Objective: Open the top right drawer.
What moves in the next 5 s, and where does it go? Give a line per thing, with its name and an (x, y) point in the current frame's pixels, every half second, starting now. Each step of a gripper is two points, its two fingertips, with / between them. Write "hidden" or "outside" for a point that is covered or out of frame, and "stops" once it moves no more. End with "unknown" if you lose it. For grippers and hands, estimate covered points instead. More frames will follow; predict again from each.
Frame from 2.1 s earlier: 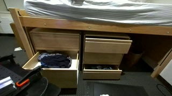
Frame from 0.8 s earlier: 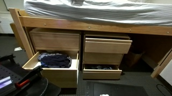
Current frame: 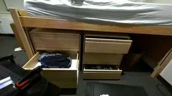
gripper: outside outside outside outside outside outside (80, 29)/(82, 31) (87, 34)/(90, 33) (88, 45)/(89, 40) (90, 36)/(90, 31) (91, 37)/(91, 33)

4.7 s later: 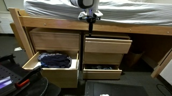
wooden drawer: (108, 45) (108, 45) (108, 45) (108, 45) (108, 45) (108, 45) (108, 46) (109, 47) (110, 48) (110, 49) (111, 49)
gripper: (90, 36)/(90, 32) (93, 40)/(93, 35) (95, 41)/(94, 35) (96, 40)/(96, 34) (90, 41)/(90, 36) (90, 42)/(90, 37) (89, 43)/(90, 39) (90, 46)/(91, 42) (92, 42)/(95, 42) (85, 41)/(89, 43) (92, 41)/(96, 41)

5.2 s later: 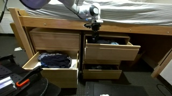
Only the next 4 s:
wooden drawer: (111, 50) (111, 50) (112, 51) (114, 54) (115, 56) stops
gripper: (94, 42)/(97, 41) (94, 47)/(96, 44) (94, 49)/(97, 48) (94, 52)/(99, 52) (93, 53)/(99, 54) (92, 53)/(99, 54) (92, 49)/(100, 50) (94, 31)/(102, 30) (86, 20)/(95, 18)

